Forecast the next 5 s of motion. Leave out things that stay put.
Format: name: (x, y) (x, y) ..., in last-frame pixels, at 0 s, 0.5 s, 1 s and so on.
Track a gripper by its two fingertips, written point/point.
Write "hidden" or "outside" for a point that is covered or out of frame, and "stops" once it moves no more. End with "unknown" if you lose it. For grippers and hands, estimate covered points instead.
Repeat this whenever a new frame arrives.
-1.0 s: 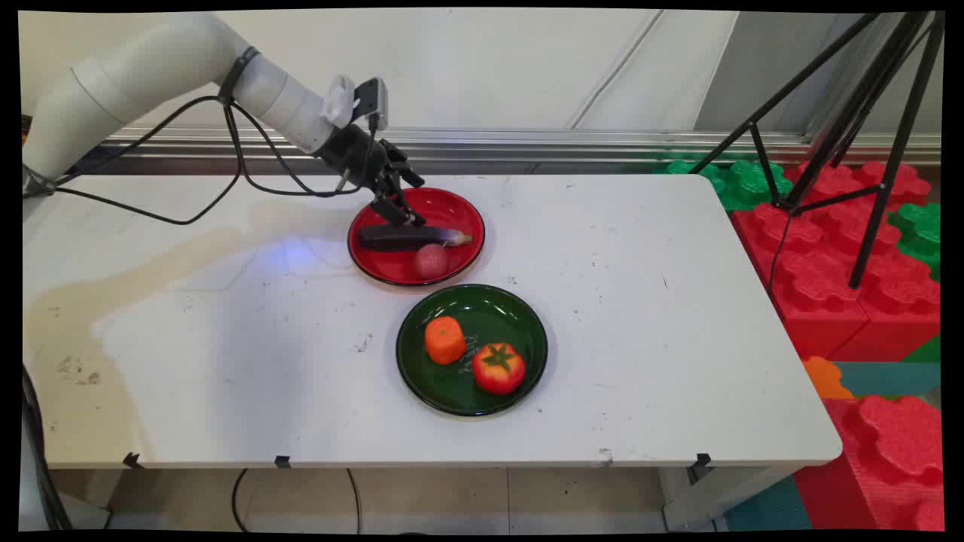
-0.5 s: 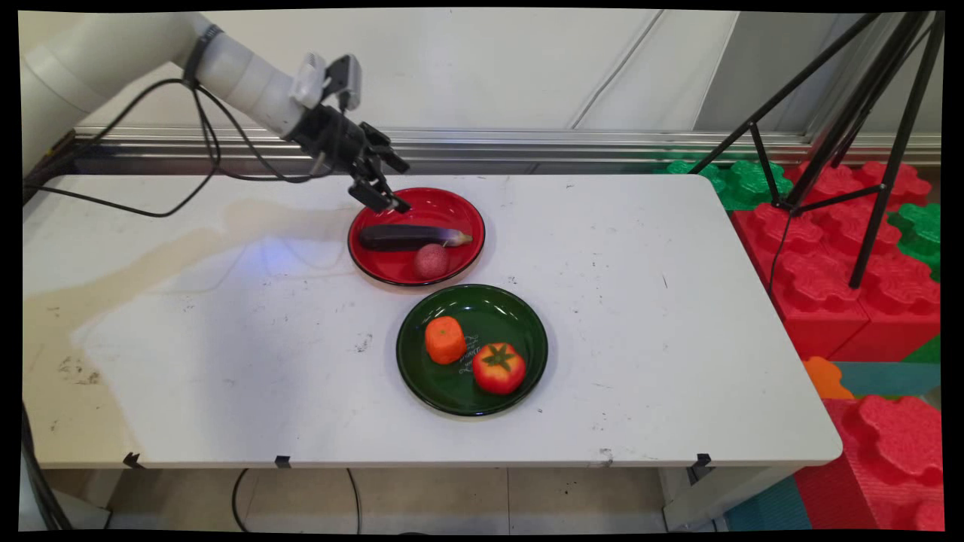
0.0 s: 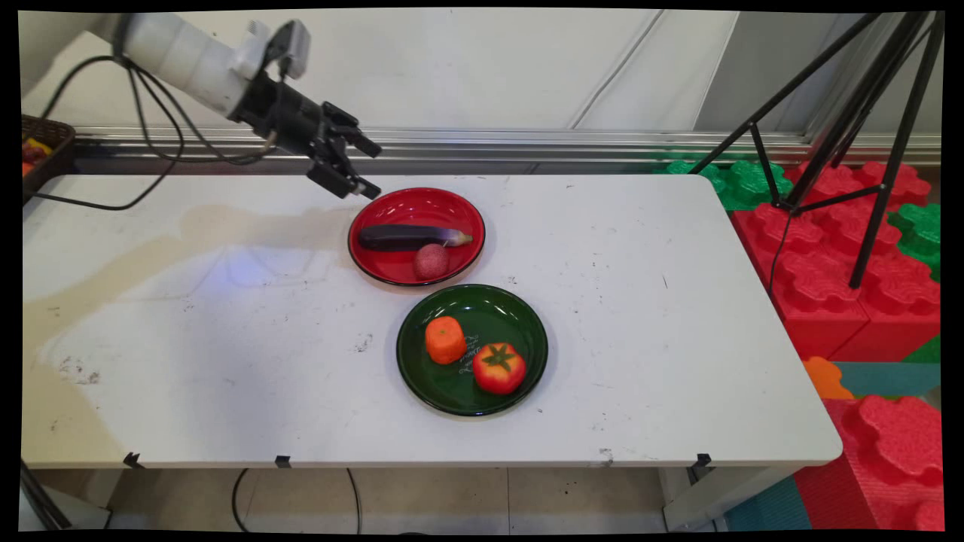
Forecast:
black robot gripper: (377, 193)/(378, 152) (335, 185)/(341, 141) (302, 180)/(311, 135) (293, 182)/(305, 133) (330, 212)/(343, 161) (369, 267)/(382, 213) (392, 304)/(404, 251) (408, 331)/(420, 280) (421, 351)/(432, 298) (433, 361)/(445, 310) (443, 359)/(452, 321)

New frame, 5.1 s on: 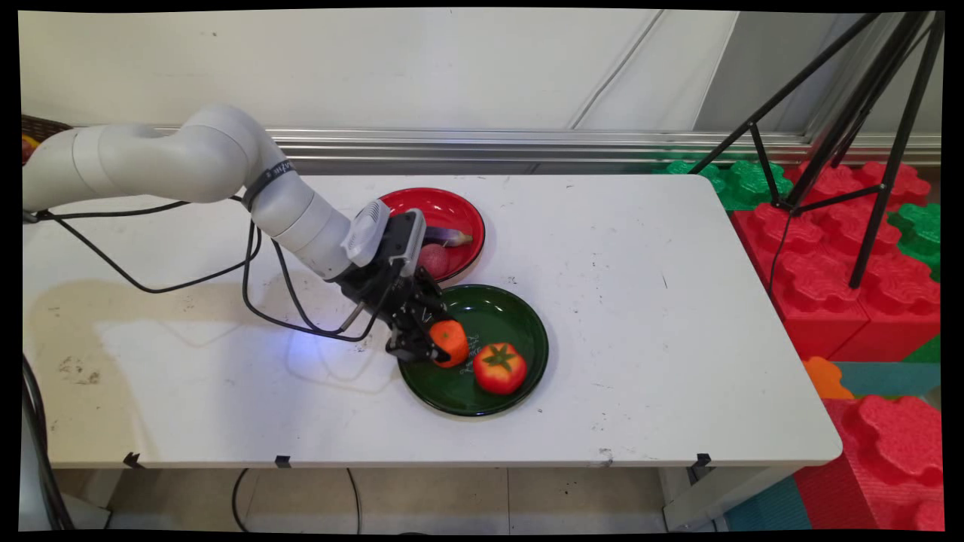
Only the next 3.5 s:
orange carrot piece: (447, 343) (447, 331) (436, 308) (413, 284) (372, 269) (345, 278) (321, 290) (297, 303)
black robot gripper: (446, 358)/(453, 324) (445, 345)/(451, 310) (434, 323)/(440, 287) (408, 299)/(416, 261) (366, 284)/(373, 245) (340, 292)/(348, 255) (317, 305)/(325, 269) (294, 317)/(303, 284)

